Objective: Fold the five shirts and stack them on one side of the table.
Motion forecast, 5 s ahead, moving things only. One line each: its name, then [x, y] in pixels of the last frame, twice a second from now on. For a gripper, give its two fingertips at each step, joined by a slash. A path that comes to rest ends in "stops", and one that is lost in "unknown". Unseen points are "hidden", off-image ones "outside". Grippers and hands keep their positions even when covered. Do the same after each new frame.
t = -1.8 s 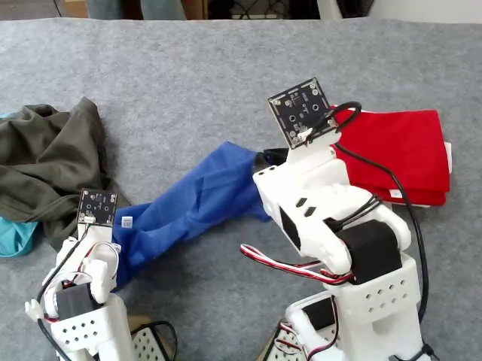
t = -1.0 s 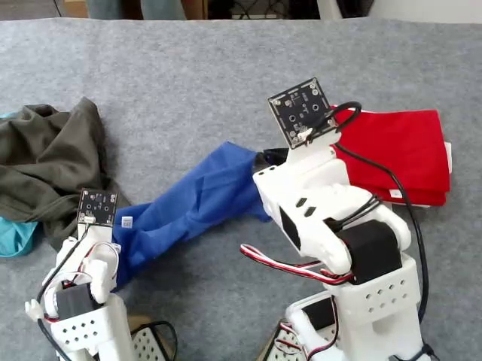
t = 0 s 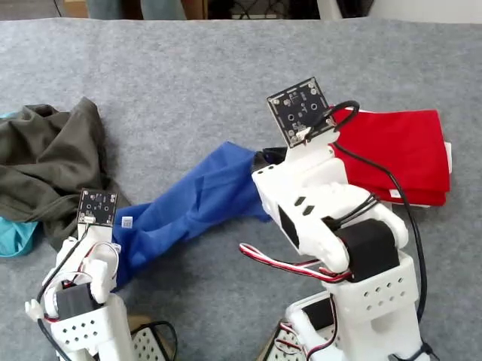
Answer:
blue T-shirt: [193, 206] [193, 206] [193, 206] [195, 206] [199, 208] [182, 211] [175, 187] [200, 174] [217, 191] [198, 191] [180, 192]
left gripper: [105, 233]/[109, 233] [105, 233]/[109, 233] [108, 233]/[113, 233] [117, 232]/[122, 233] [136, 233]/[141, 235] [84, 218]/[88, 219] [22, 188]/[25, 188] [0, 192]/[0, 190] [0, 211]/[0, 208] [0, 175]/[1, 172] [0, 138]/[2, 136]
right gripper: [256, 154]/[262, 150] [256, 154]/[262, 150] [256, 154]/[262, 150] [256, 154]/[262, 150] [256, 154]/[262, 150] [257, 156]/[263, 153] [286, 119]/[294, 115] [361, 75]/[372, 70] [397, 43]/[409, 38] [341, 23]/[351, 20] [286, 4]/[293, 2]

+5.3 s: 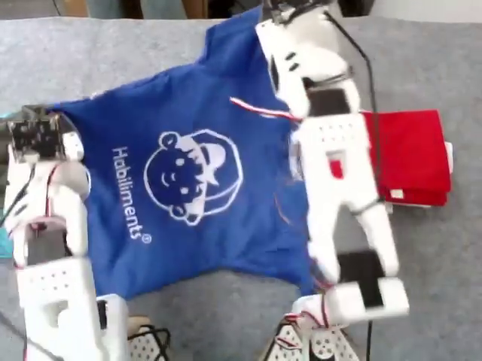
blue T-shirt: [191, 175] [190, 141] [190, 120] [202, 151] [215, 162] [215, 165] [213, 168] stops
left gripper: [45, 111]/[50, 110] [51, 60]/[56, 59] [50, 54]/[54, 53] [80, 105]/[84, 104] [110, 180]/[114, 180] [110, 203]/[115, 203] [111, 219]/[116, 219] [89, 214]/[103, 214] [78, 197]/[97, 196] [85, 178]/[103, 178] [92, 160]/[110, 159]
right gripper: [268, 8]/[274, 5] [269, 0]/[275, 0] [267, 0]/[273, 0] [275, 59]/[280, 56] [298, 108]/[303, 105] [299, 165]/[303, 162] [304, 199]/[308, 196] [307, 204]/[316, 196] [300, 187]/[313, 177] [289, 163]/[304, 153] [278, 139]/[294, 129]

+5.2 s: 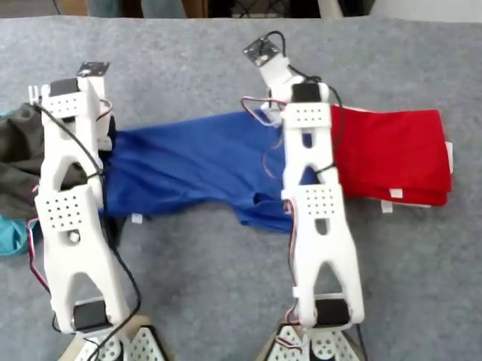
blue T-shirt: [212, 167] [210, 167] [209, 167] [207, 167] [203, 168] stops
dark olive shirt: [55, 172] [55, 172] [55, 172] [53, 171] [45, 168] [40, 179] [40, 179] [28, 175] [15, 172] stops
turquoise shirt: [15, 227] [14, 227] [14, 227] [12, 225] [5, 220] hidden hidden hidden hidden hidden hidden
left gripper: [95, 153]/[112, 151] [100, 155]/[114, 154] [104, 158]/[117, 157] [66, 165]/[75, 163] [11, 180]/[18, 177] [0, 180]/[0, 176] [32, 144]/[38, 141] [9, 166]/[11, 162] [0, 180]/[0, 176] [0, 178]/[0, 173] outside
right gripper: [274, 129]/[290, 120] [279, 122]/[294, 112] [284, 114]/[298, 105] [285, 110]/[299, 101] [282, 111]/[296, 102] [271, 113]/[285, 104] [271, 113]/[285, 104] [271, 113]/[285, 104] [271, 113]/[285, 104] [272, 108]/[286, 99] [275, 105]/[289, 96]

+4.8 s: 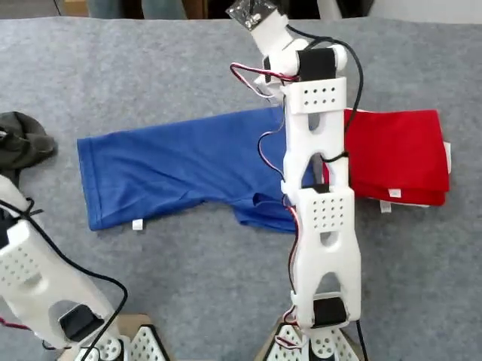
left gripper: outside outside outside [90, 170]/[103, 170] [85, 163]/[98, 163] [88, 175]/[100, 175] [92, 186]/[103, 187] [104, 212]/[113, 213] [107, 210]/[116, 210] [103, 208]/[111, 208] [97, 193]/[105, 193]
right gripper: [273, 101]/[287, 92] [278, 112]/[291, 103] [282, 123]/[296, 114] [287, 124]/[300, 115] [288, 117]/[302, 107] [283, 118]/[297, 109] [279, 120]/[292, 111] [277, 122]/[291, 113] [273, 125]/[287, 116] [277, 130]/[290, 121] [286, 124]/[300, 115]

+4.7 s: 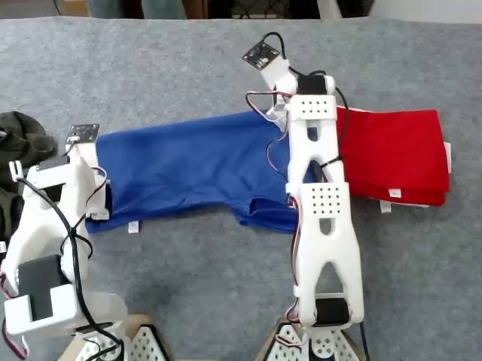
left gripper: [100, 211]/[108, 211] [96, 180]/[104, 180] [92, 159]/[100, 158] [85, 155]/[93, 154] [82, 157]/[89, 156] [83, 156]/[90, 154] [84, 155]/[91, 153] [85, 153]/[92, 151] [85, 151]/[93, 149] [78, 160]/[86, 158] [66, 164]/[73, 162]
right gripper: [280, 132]/[294, 123] [290, 118]/[304, 109] [289, 119]/[302, 110] [260, 158]/[273, 148] [248, 175]/[260, 164] [259, 160]/[271, 149] [270, 144]/[282, 135] [279, 131]/[291, 121] [287, 118]/[299, 109] [297, 103]/[309, 93] [304, 108]/[316, 99]

